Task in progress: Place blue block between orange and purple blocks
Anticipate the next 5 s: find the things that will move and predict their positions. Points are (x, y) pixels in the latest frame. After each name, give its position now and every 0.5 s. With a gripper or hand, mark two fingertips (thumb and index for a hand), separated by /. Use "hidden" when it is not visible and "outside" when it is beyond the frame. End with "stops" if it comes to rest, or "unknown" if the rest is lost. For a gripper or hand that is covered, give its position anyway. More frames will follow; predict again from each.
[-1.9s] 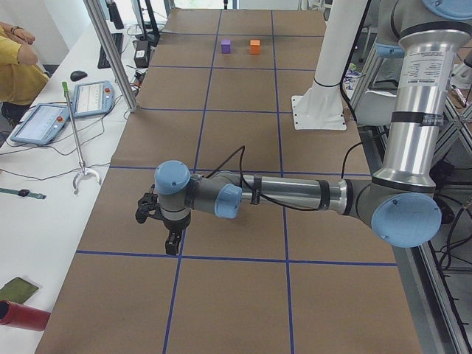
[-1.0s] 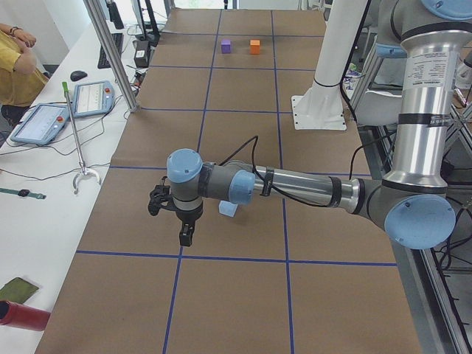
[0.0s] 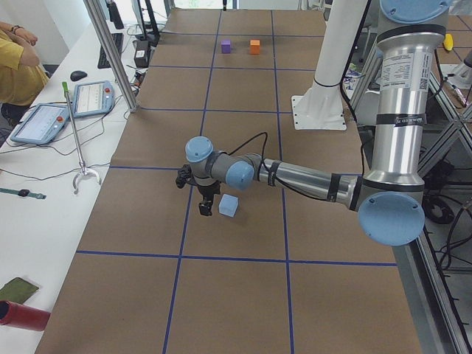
light blue block: (229, 206) (229, 206) (229, 206) (229, 206) (231, 163) (233, 118) (235, 94) (237, 91) (237, 91) (237, 91) hidden
left gripper: (205, 215)/(207, 208) (214, 214)/(218, 206) (223, 213)/(228, 205) (224, 214)/(229, 206) (228, 170)/(231, 163) (232, 125)/(232, 119) (236, 99)/(235, 94) (236, 96)/(235, 91) (230, 96)/(229, 91) (225, 101)/(225, 96) (222, 110)/(222, 105)
right gripper: (224, 11)/(224, 9) (225, 13)/(225, 10) (226, 14)/(226, 12) (226, 15)/(226, 13) (227, 15)/(227, 13) (227, 15)/(227, 13) (228, 16)/(228, 14) (228, 22)/(228, 19) (229, 33)/(229, 30) (232, 47)/(232, 44) (236, 64)/(236, 60)
hand on the left: outside outside outside outside outside (49, 51)/(56, 53) (53, 53)/(60, 55) (60, 57)/(66, 59) stops
hand on the right: (30, 41)/(37, 43) (31, 41)/(37, 43) (31, 41)/(37, 43) (26, 37)/(34, 42) (26, 45)/(29, 51) (26, 53)/(25, 61) (32, 63)/(28, 70) (38, 71)/(34, 76) stops

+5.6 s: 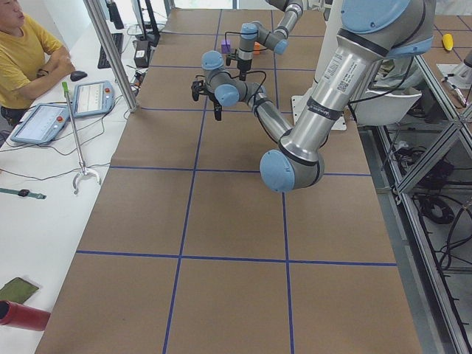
light blue block: hidden hidden (233, 72) (235, 61) (238, 40) (240, 41) (238, 44) (238, 47) stops
right gripper: (242, 86)/(242, 81) (238, 81)/(238, 77) (234, 77)/(234, 73) (234, 65)/(234, 60) (238, 44)/(238, 40) (239, 45)/(239, 41) (237, 48)/(238, 43) stops
hand on the left: (63, 58)/(70, 59) (63, 58)/(70, 59) (63, 58)/(71, 60) (63, 59)/(70, 60) (63, 59)/(69, 60) (61, 58)/(68, 59) (37, 43)/(37, 38) (15, 29)/(11, 21) (15, 29)/(10, 21) (16, 30)/(12, 21) (17, 30)/(14, 22)
hand on the right: (40, 73)/(36, 78) (40, 73)/(36, 78) (39, 73)/(35, 78) (36, 73)/(31, 78) (30, 73)/(24, 79) (28, 72)/(23, 78) (40, 69)/(40, 74) (50, 67)/(55, 71) stops

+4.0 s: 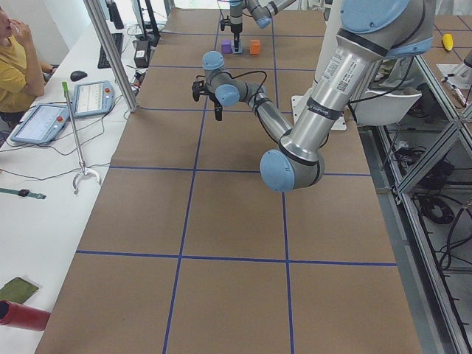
left gripper: (219, 121)/(219, 116) (219, 121)/(219, 115) (219, 120)/(219, 115) (218, 120)/(218, 115) (216, 120)/(217, 115) (205, 151)/(207, 145) (190, 206)/(194, 199) (182, 235)/(188, 228) (182, 240)/(188, 233) (183, 244)/(188, 237) (189, 246)/(193, 238)
right gripper: (237, 52)/(237, 47) (237, 52)/(237, 47) (237, 52)/(238, 47) (238, 50)/(239, 46) (240, 47)/(241, 43) (237, 27)/(237, 24) (232, 7)/(232, 4) (233, 5)/(233, 2) (233, 6)/(233, 4) stops
hand on the left: (15, 29)/(10, 21) (16, 30)/(12, 21) (17, 30)/(14, 22) (22, 32)/(24, 25) (26, 34)/(30, 29) (22, 41)/(24, 35) (27, 52)/(31, 48) (38, 62)/(45, 60) (44, 64)/(51, 62) (49, 66)/(56, 64) (49, 65)/(56, 64)

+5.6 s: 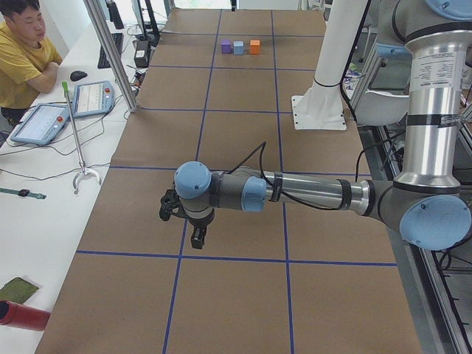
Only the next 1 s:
left gripper: (197, 249)/(200, 240) (202, 245)/(205, 236) (201, 239)/(204, 230)

